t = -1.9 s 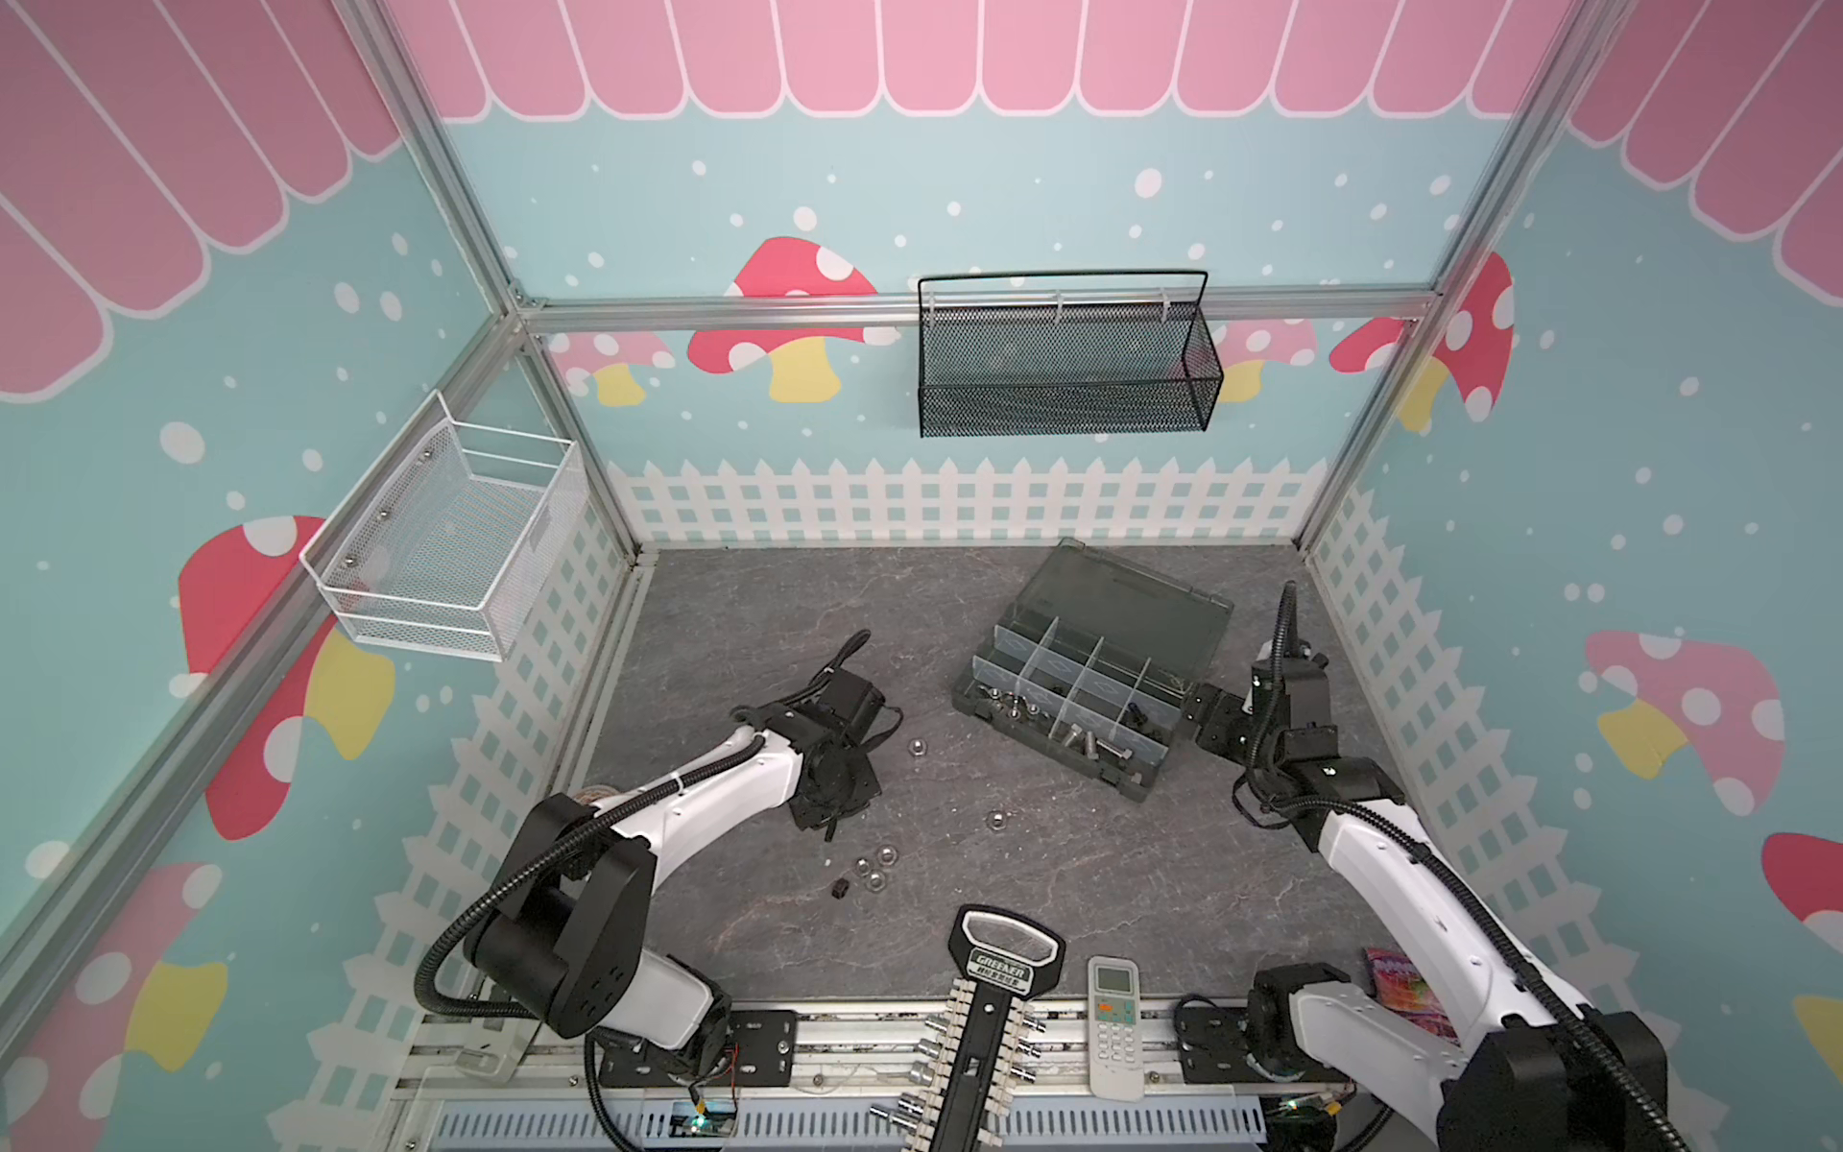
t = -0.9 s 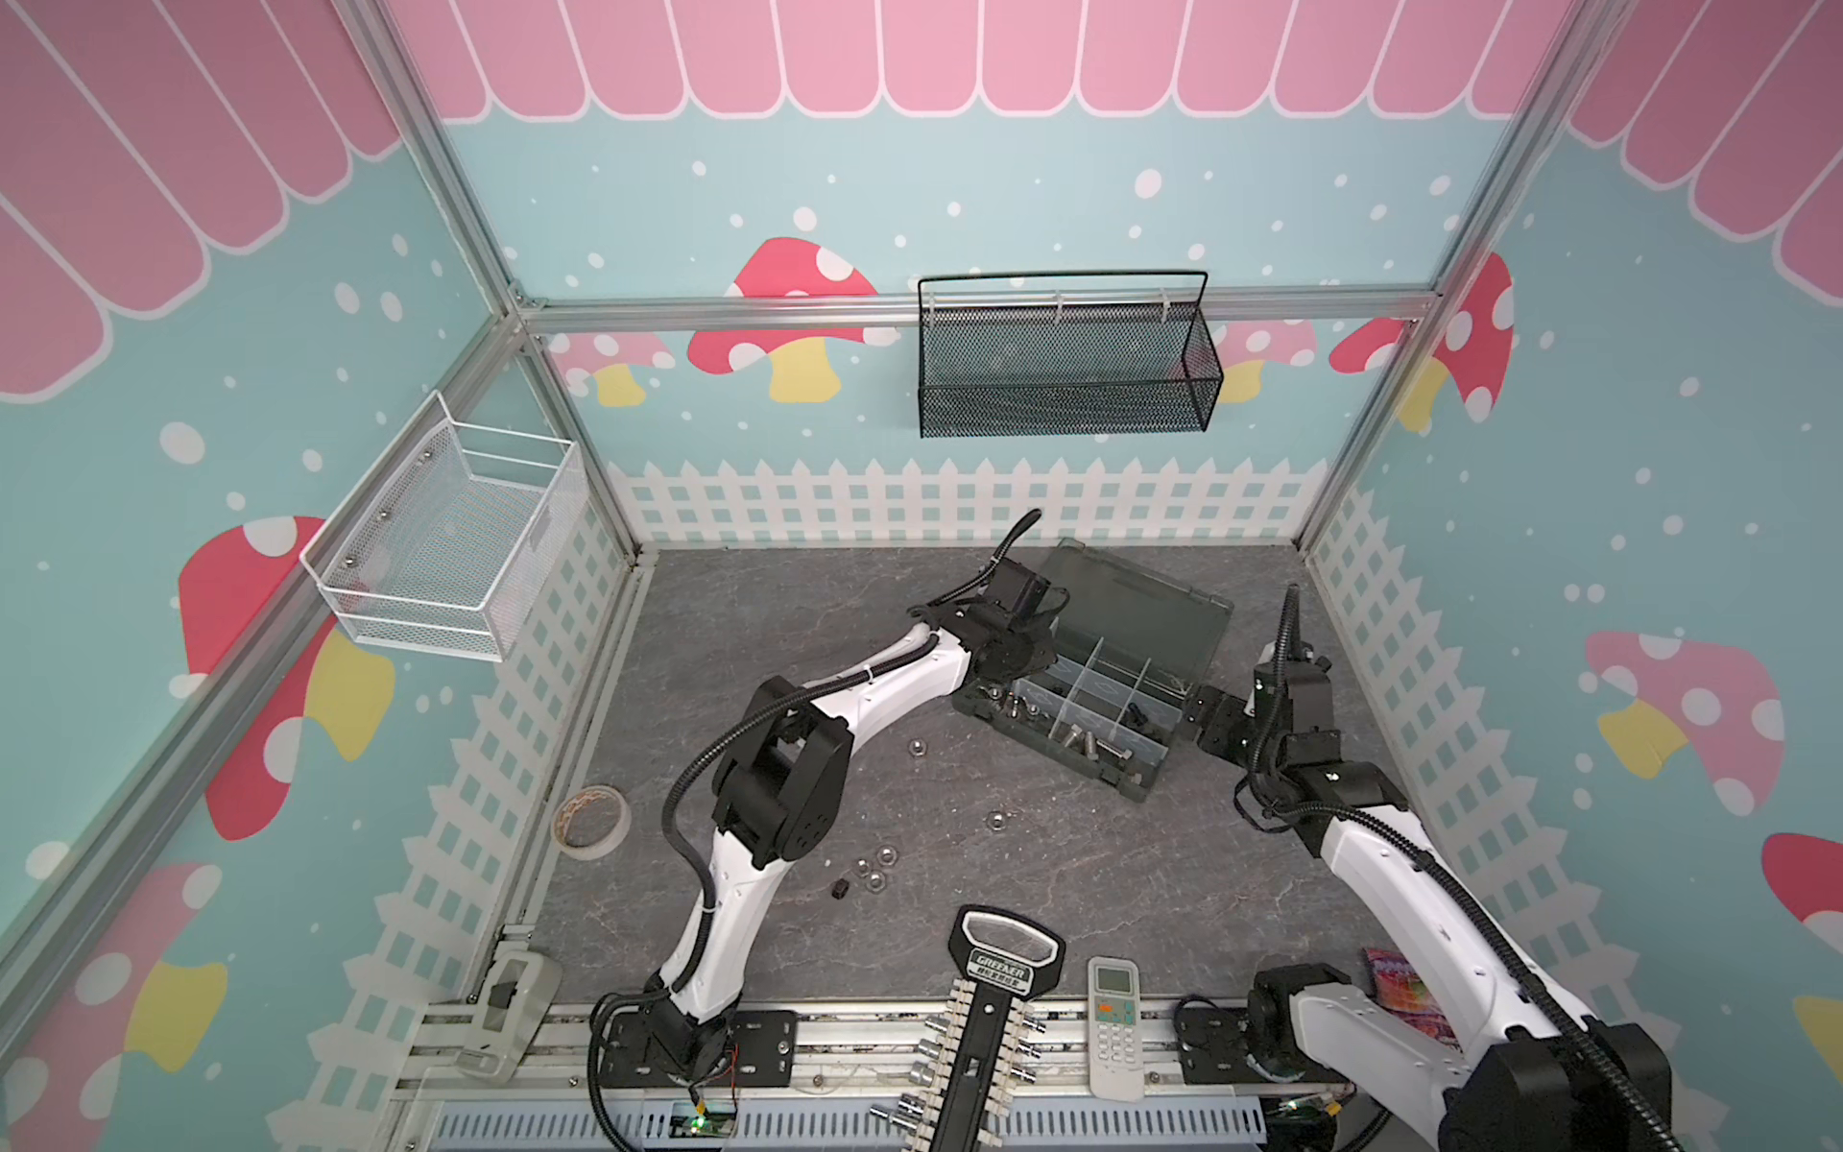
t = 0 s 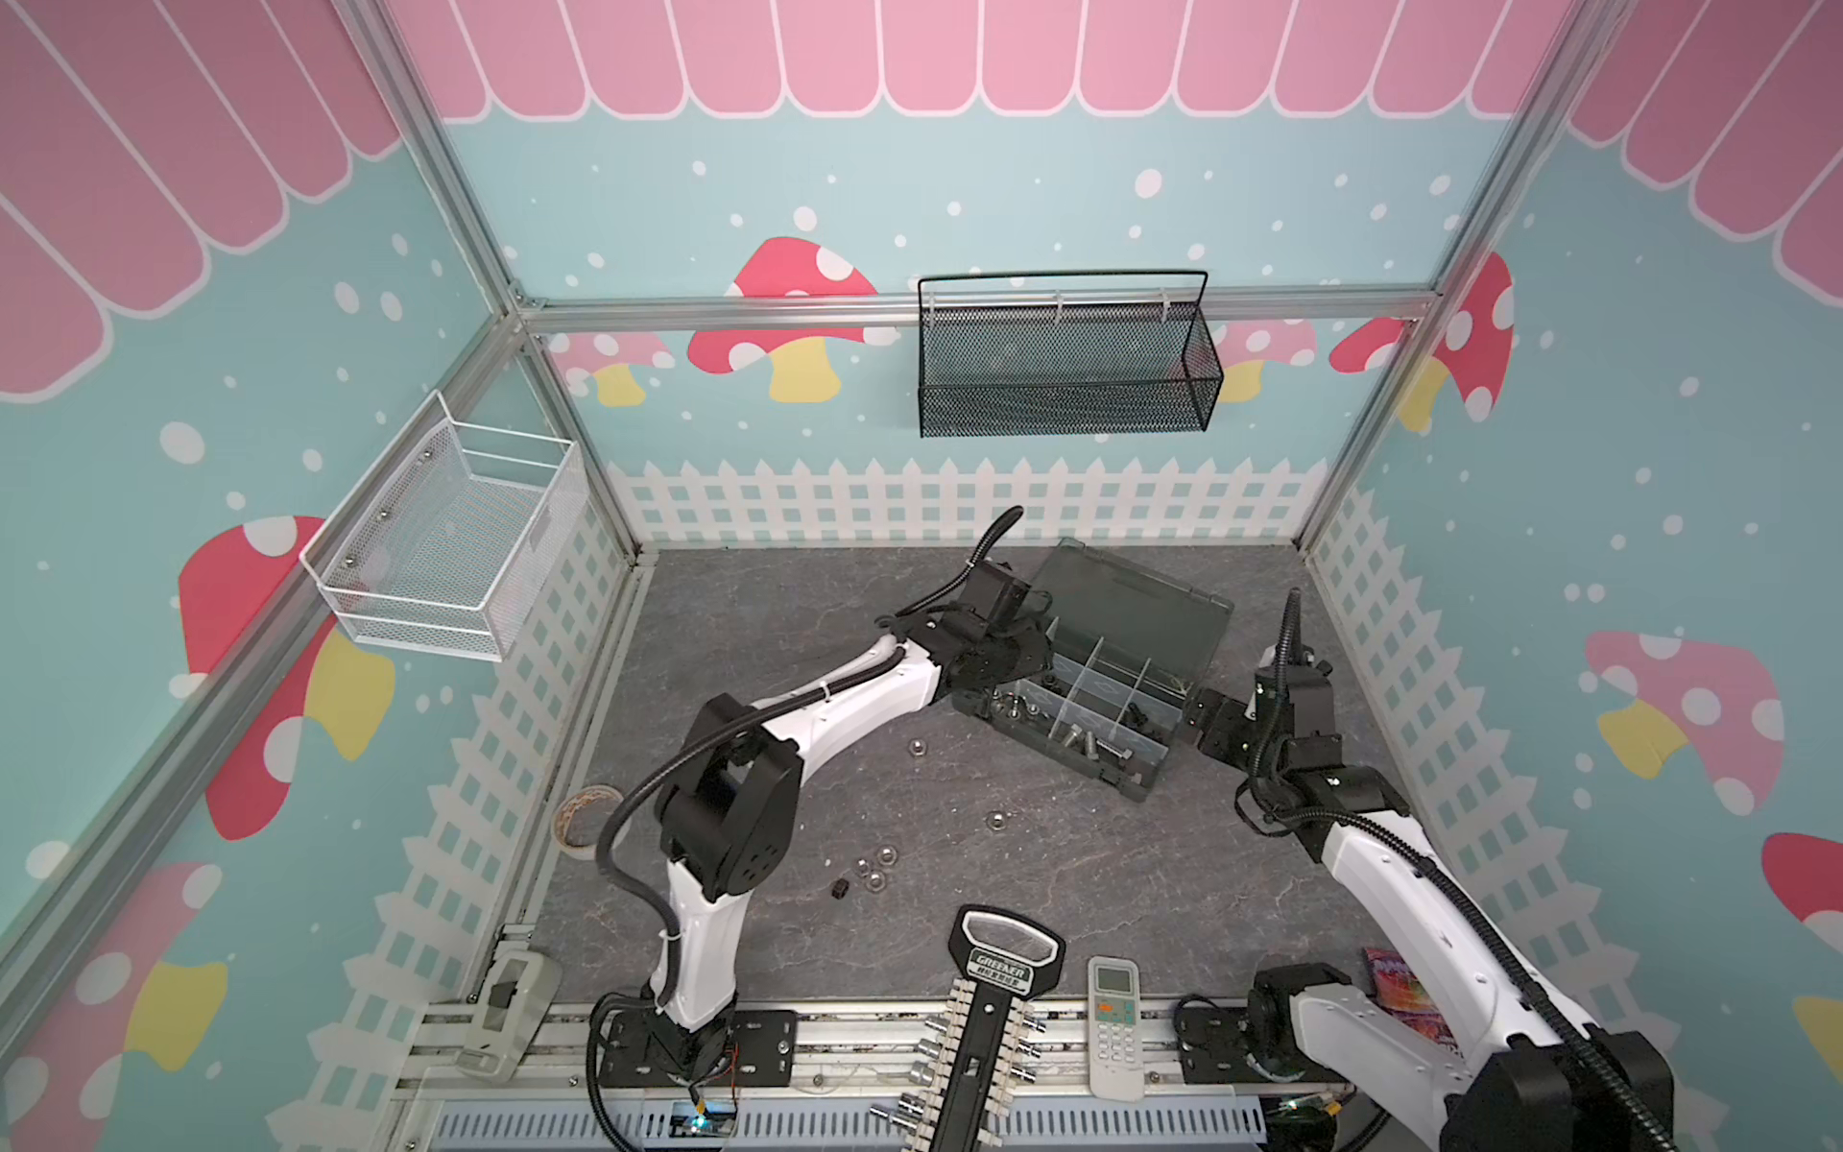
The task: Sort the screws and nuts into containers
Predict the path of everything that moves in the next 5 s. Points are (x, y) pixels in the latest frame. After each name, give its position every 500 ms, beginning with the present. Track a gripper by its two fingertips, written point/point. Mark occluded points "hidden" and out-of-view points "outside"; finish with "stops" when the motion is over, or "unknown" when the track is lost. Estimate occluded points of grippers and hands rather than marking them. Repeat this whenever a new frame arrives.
robot's left gripper: (1011, 660)/(1051, 648) (888, 750)/(951, 736) (801, 865)/(855, 855) (809, 893)/(851, 884) (820, 894)/(853, 887) (829, 889)/(847, 885) (834, 885)/(842, 884) (899, 776)/(906, 774) (1020, 672)/(1027, 671) (1062, 663)/(1068, 663) (1060, 665)/(1066, 664)

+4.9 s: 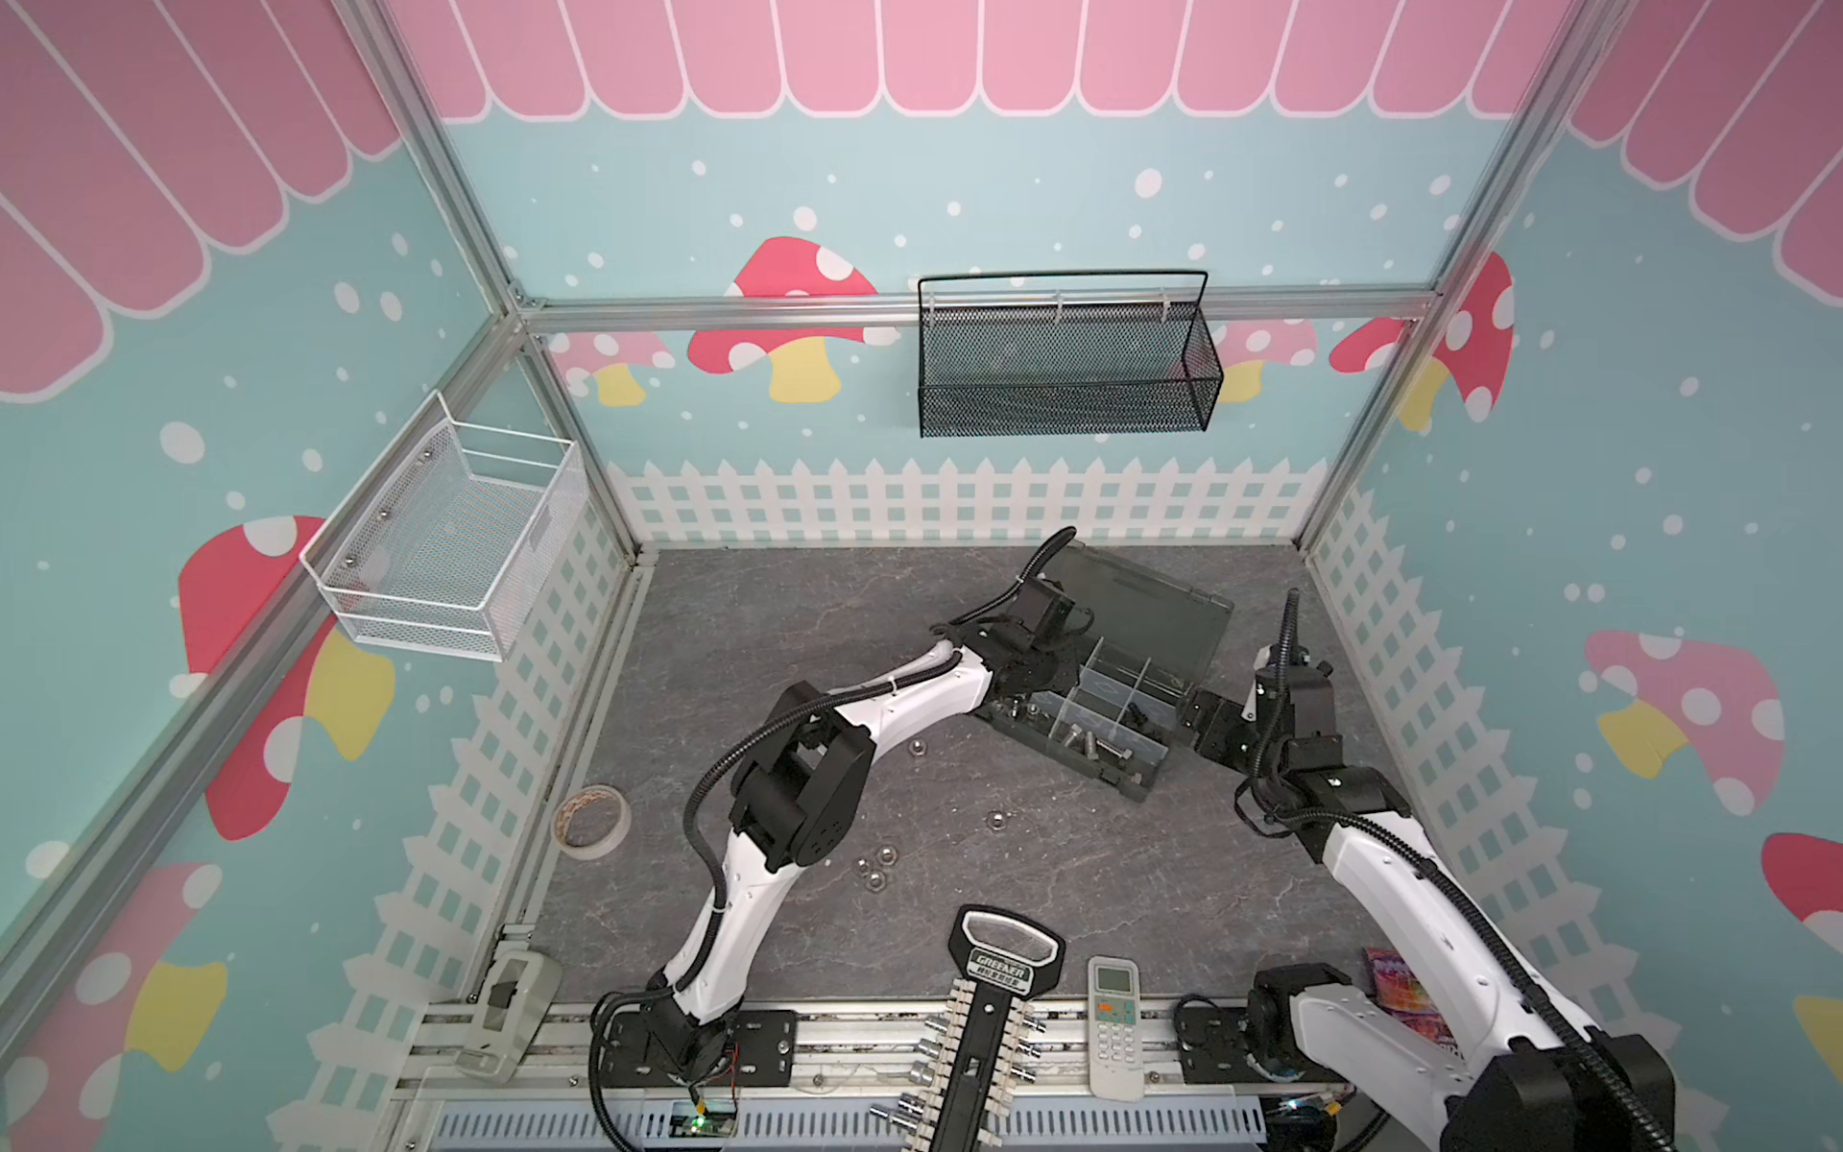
robot's left gripper: (1061, 665)/(1067, 665) (1050, 665)/(1067, 664) (1031, 660)/(1052, 658) (907, 665)/(966, 647) (771, 738)/(831, 698) (756, 798)/(815, 755) (748, 808)/(806, 762) stops
robot's right gripper: (1181, 703)/(1249, 732) (1175, 706)/(1242, 732) (1157, 722)/(1225, 743) (1090, 747)/(1148, 750) (1009, 786)/(1059, 777) (978, 821)/(1020, 806) (989, 829)/(1021, 816) (991, 824)/(1013, 815) (993, 821)/(1007, 815) (1034, 743)/(1050, 741) (1089, 694)/(1105, 694)

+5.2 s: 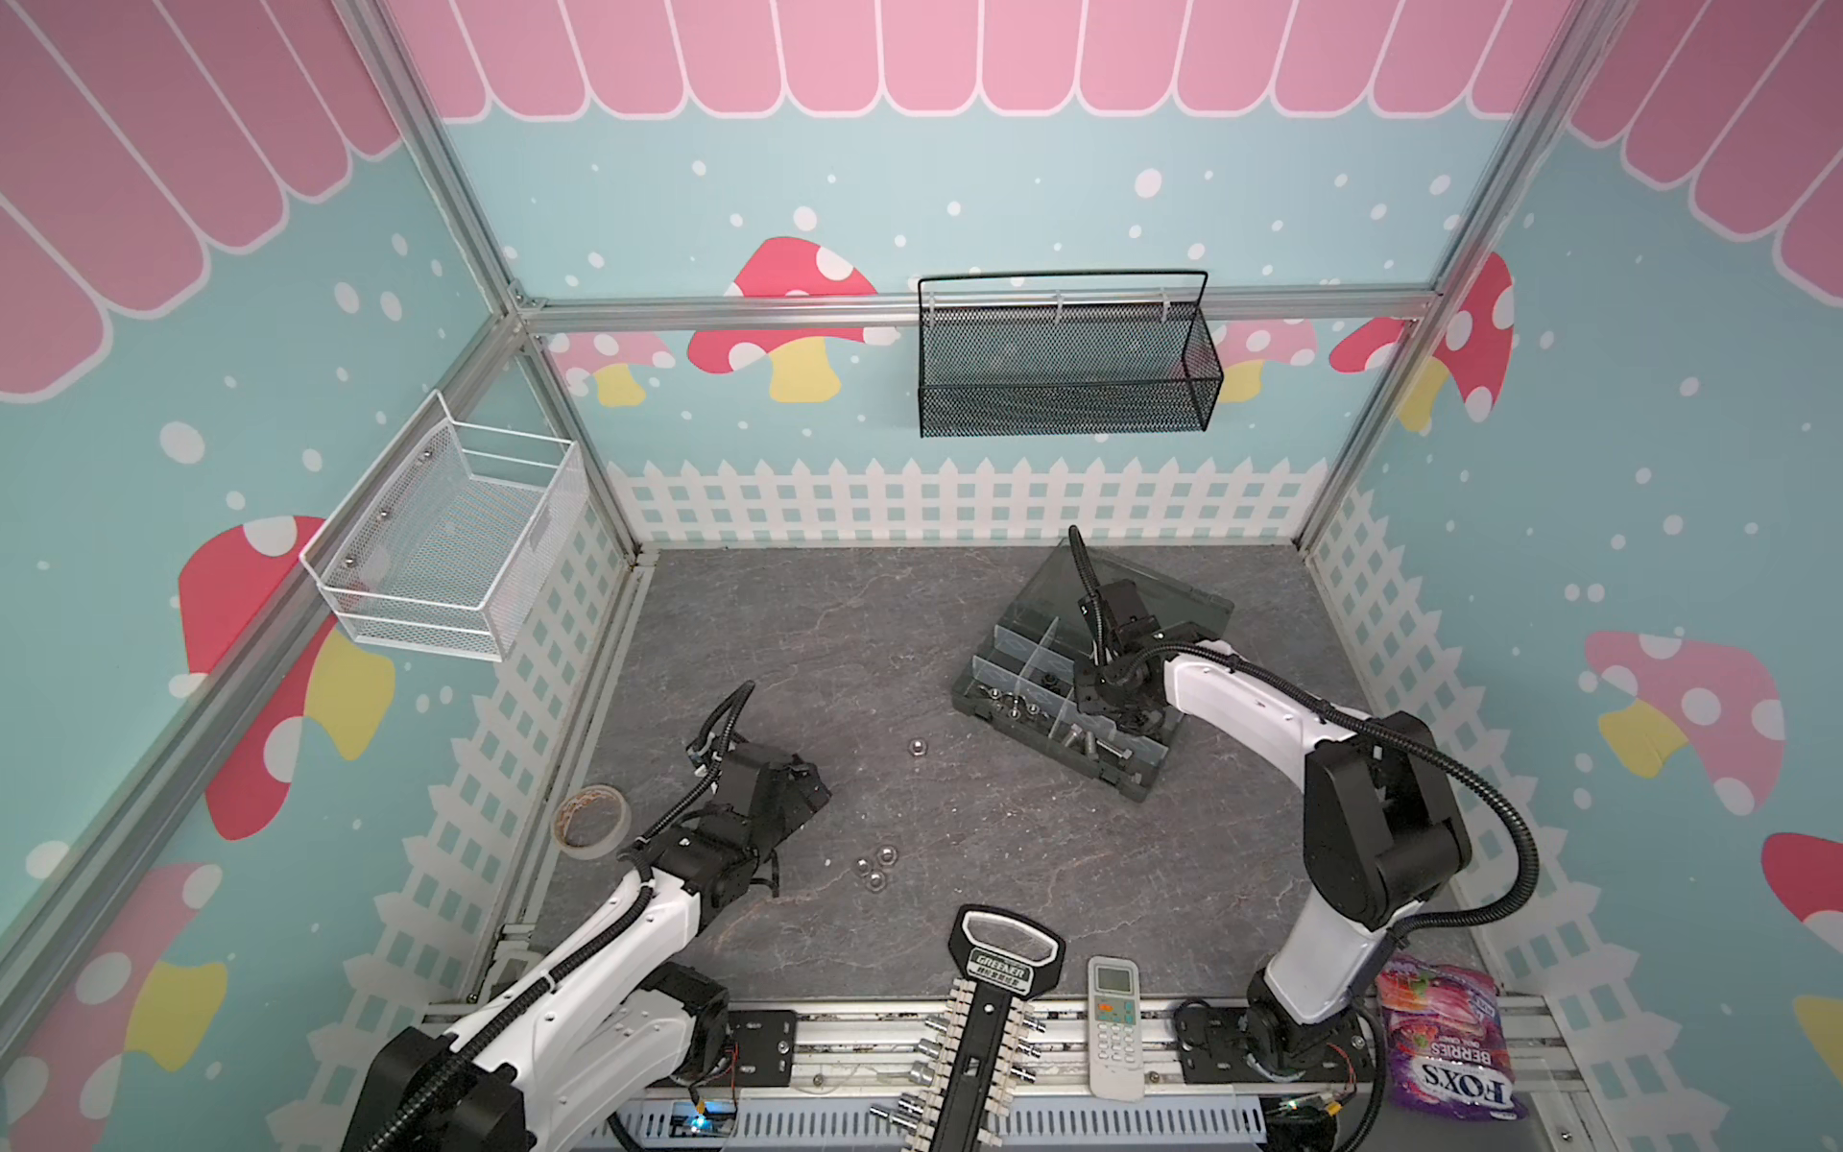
robot's right gripper: (1092, 695)/(1107, 694) (1086, 697)/(1116, 695) (1053, 674)/(1088, 668) (955, 712)/(986, 698) (916, 739)/(945, 722) (906, 747)/(934, 730) (906, 751)/(928, 737) (909, 752)/(922, 743) (922, 751)/(936, 743) (989, 694)/(1004, 688) (1082, 691)/(1098, 688)

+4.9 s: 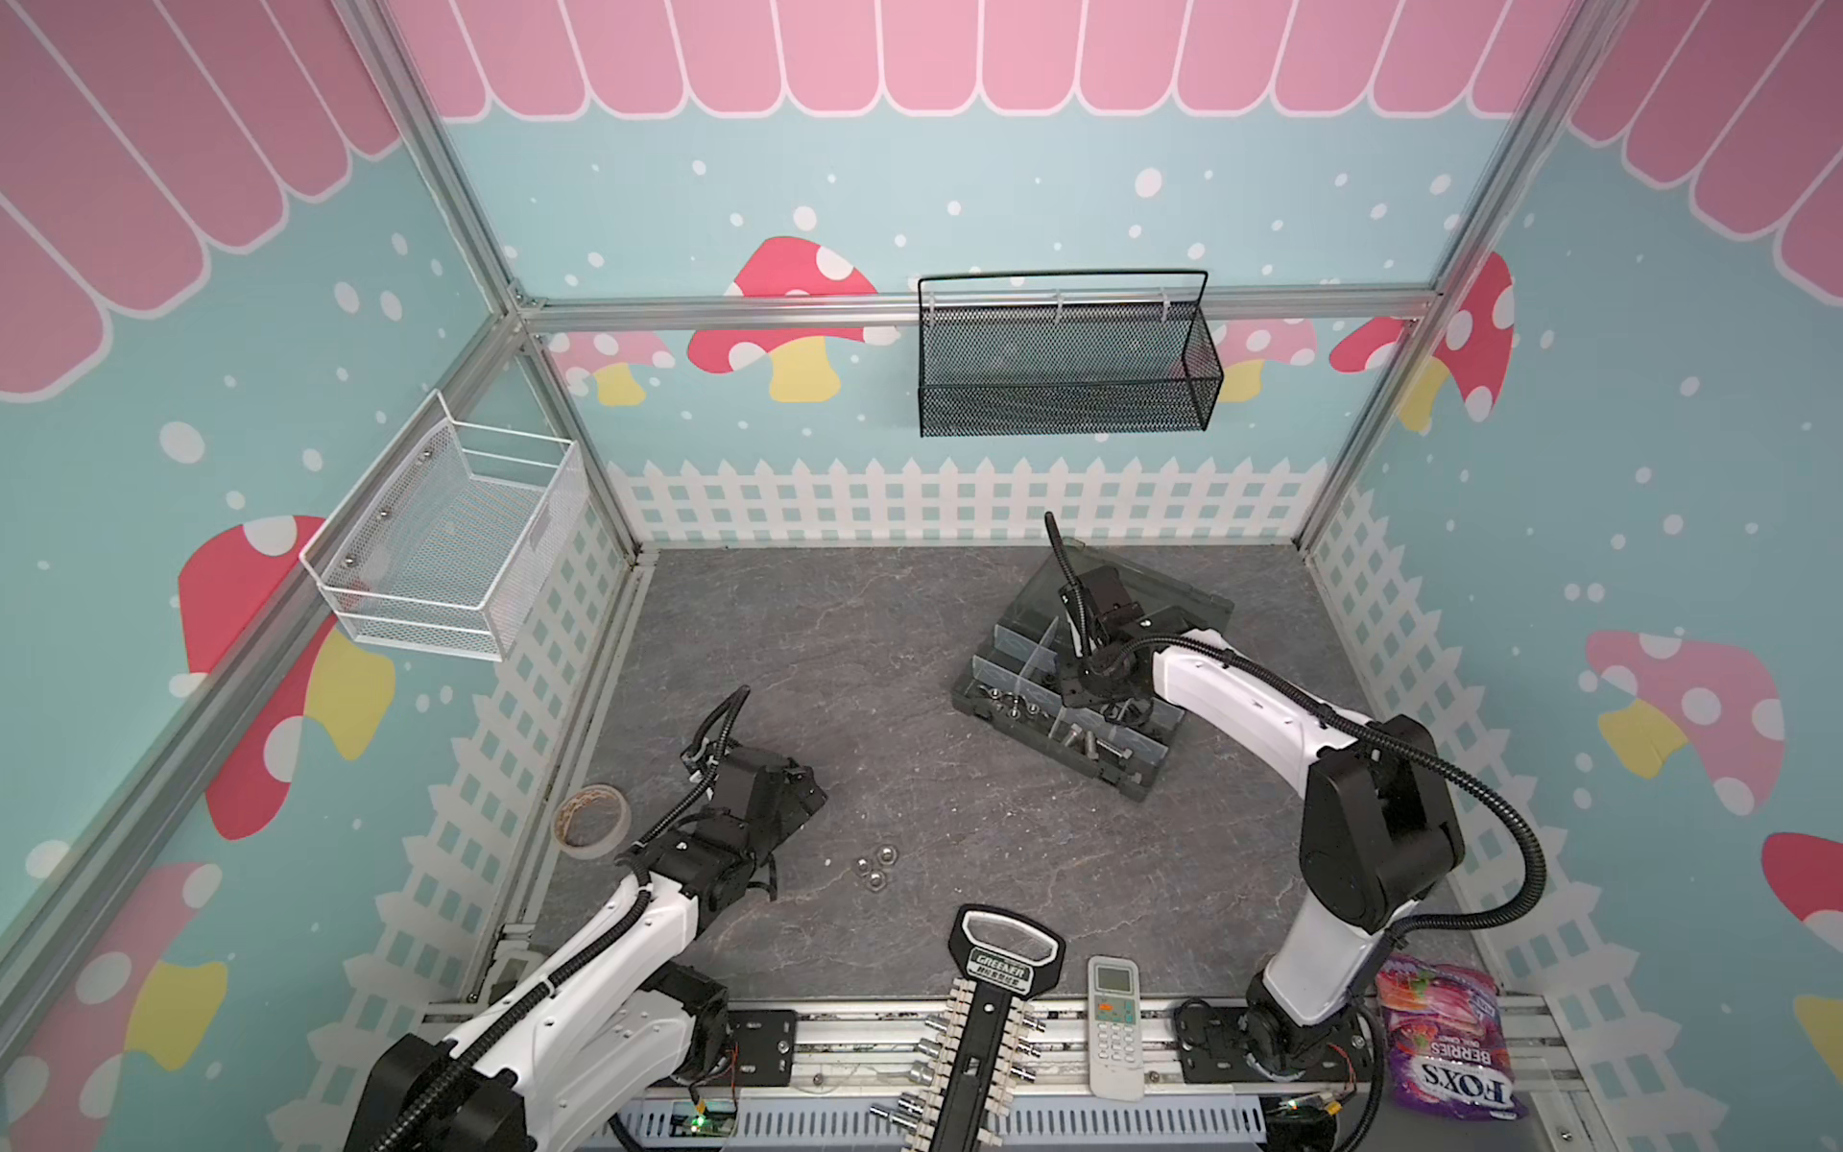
robot's left gripper: (752, 825)/(807, 776) (753, 824)/(809, 775) (753, 824)/(809, 776) (753, 825)/(809, 776) (753, 824)/(808, 775) (728, 835)/(781, 779) (708, 855)/(756, 794) stops
robot's right gripper: (1074, 687)/(1090, 685) (1094, 692)/(1109, 691) (1092, 697)/(1110, 695) (1084, 699)/(1109, 697) (1070, 677)/(1098, 673) (955, 765)/(982, 749) (888, 852)/(911, 828) (876, 853)/(900, 827) (878, 861)/(901, 834) stops

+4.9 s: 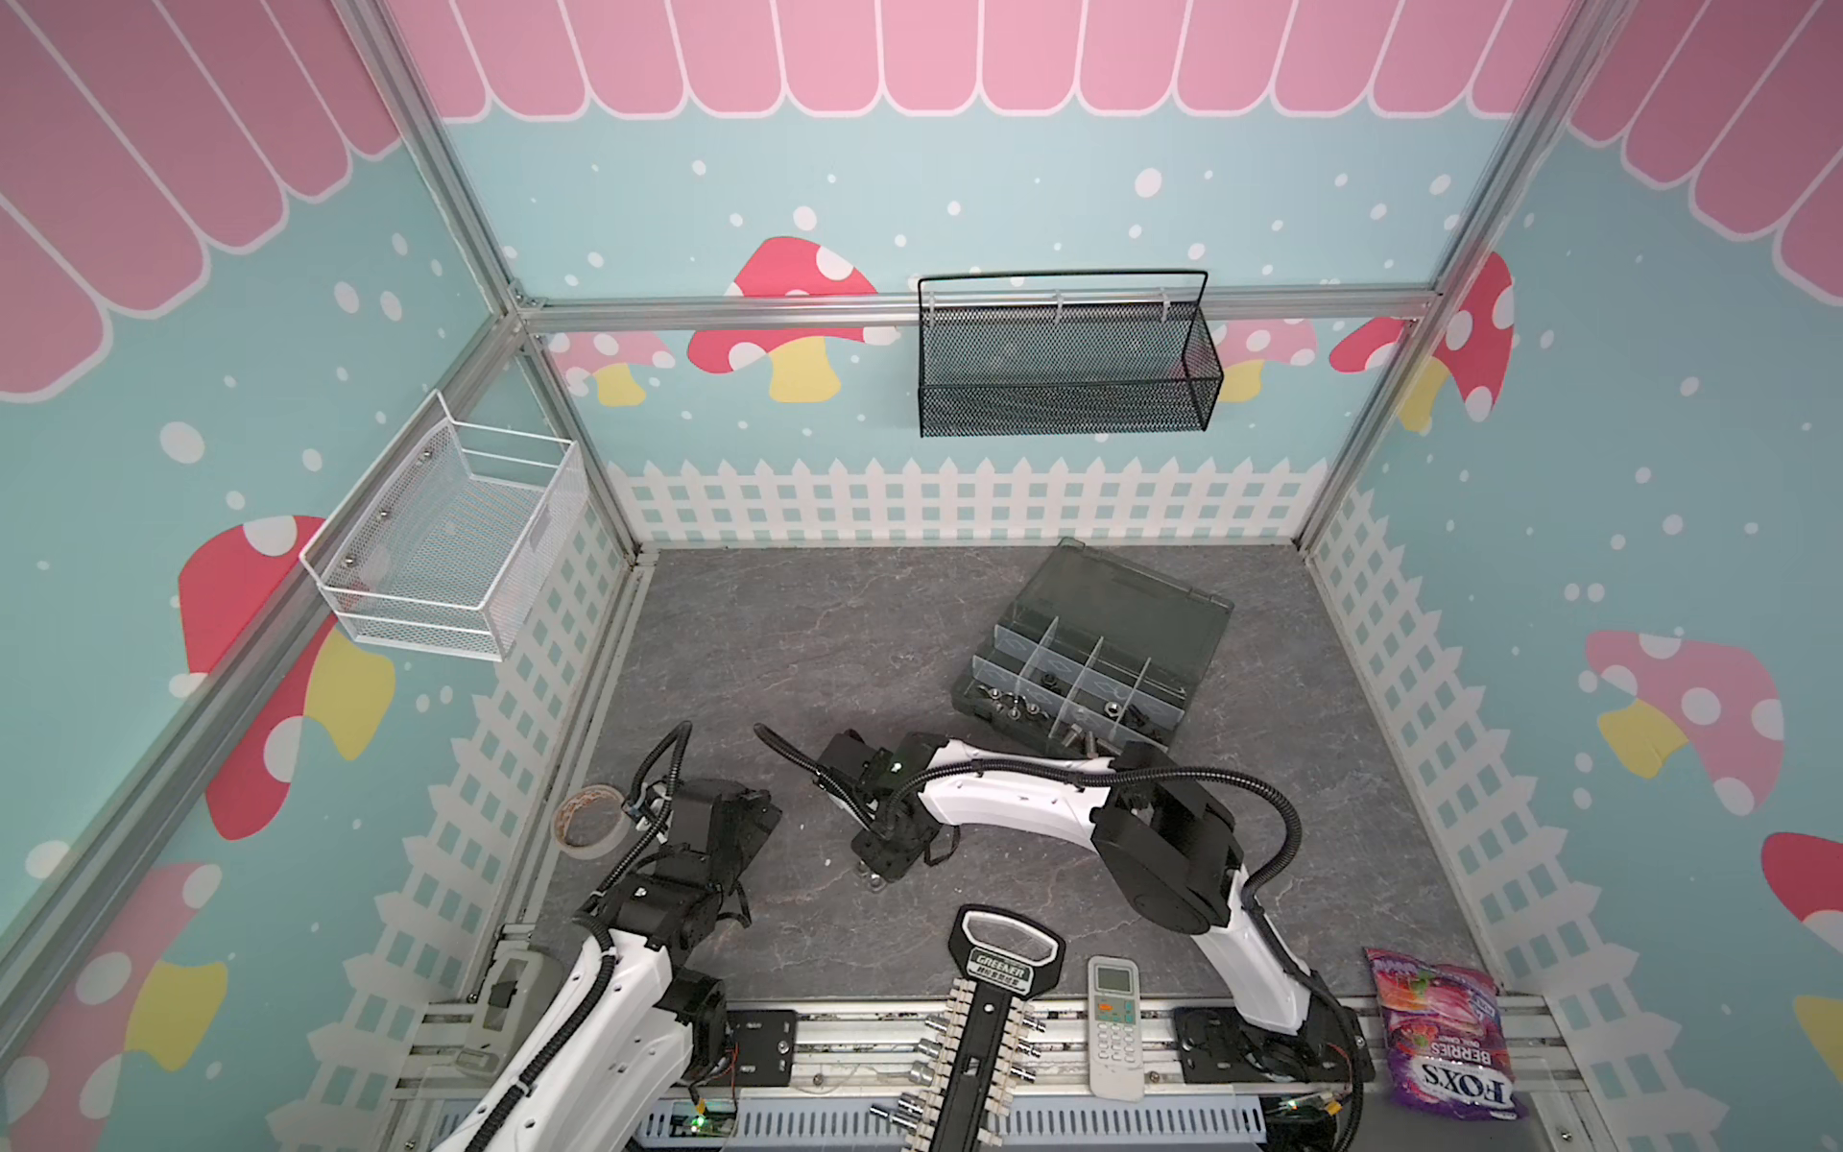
robot's right gripper: (887, 863)/(902, 845) (893, 857)/(904, 844) (961, 796)/(974, 786) (1058, 717)/(1073, 712) (1100, 694)/(1116, 691) (1101, 707)/(1116, 704) (1096, 706)/(1118, 702) (1098, 705)/(1122, 700) (1051, 695)/(1076, 687) (958, 765)/(983, 750) (887, 842)/(911, 819)

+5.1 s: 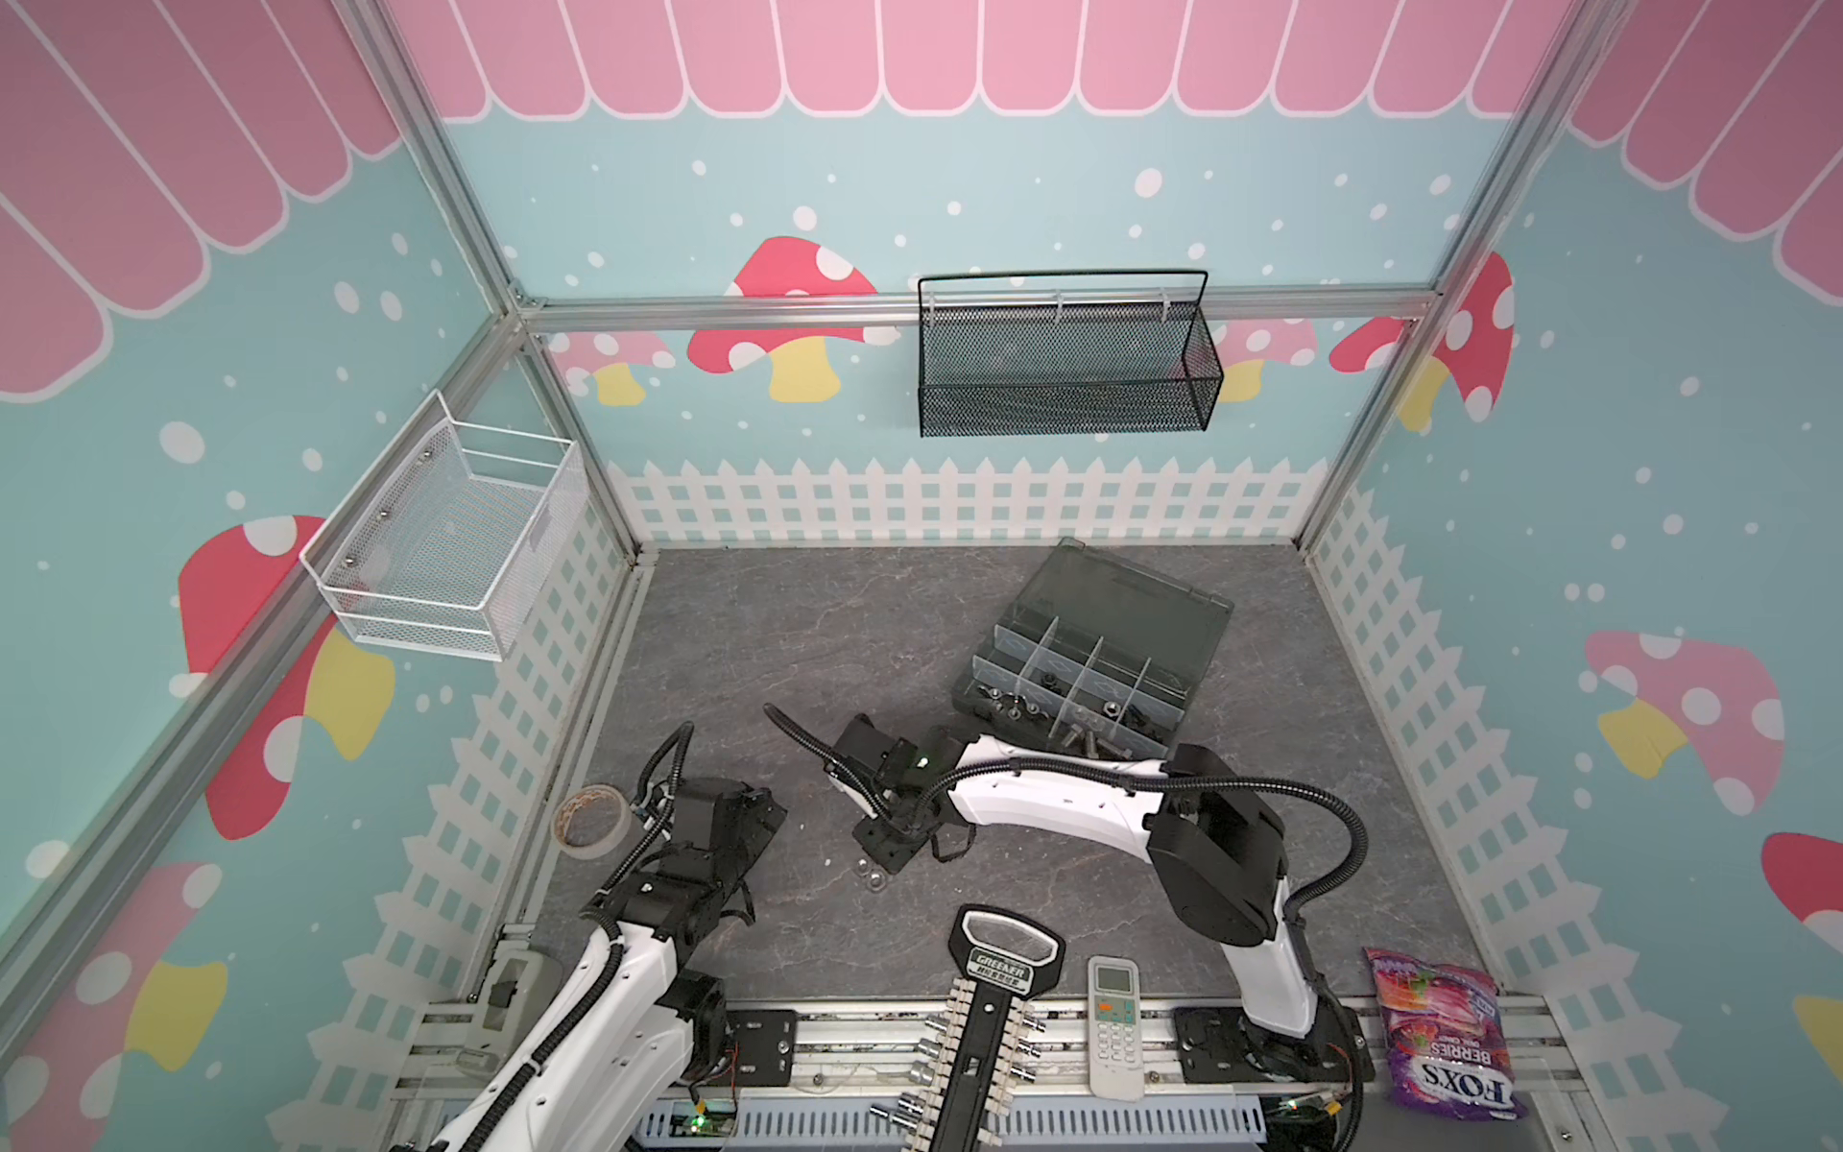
robot's right gripper: (876, 853)/(901, 828) (866, 877)/(889, 848) (867, 889)/(890, 860) (869, 886)/(889, 861) (876, 887)/(894, 863) (883, 880)/(895, 865) (900, 865)/(912, 852) (970, 769)/(984, 759) (1064, 709)/(1079, 703) (1096, 686)/(1112, 682) (1090, 699)/(1105, 695)

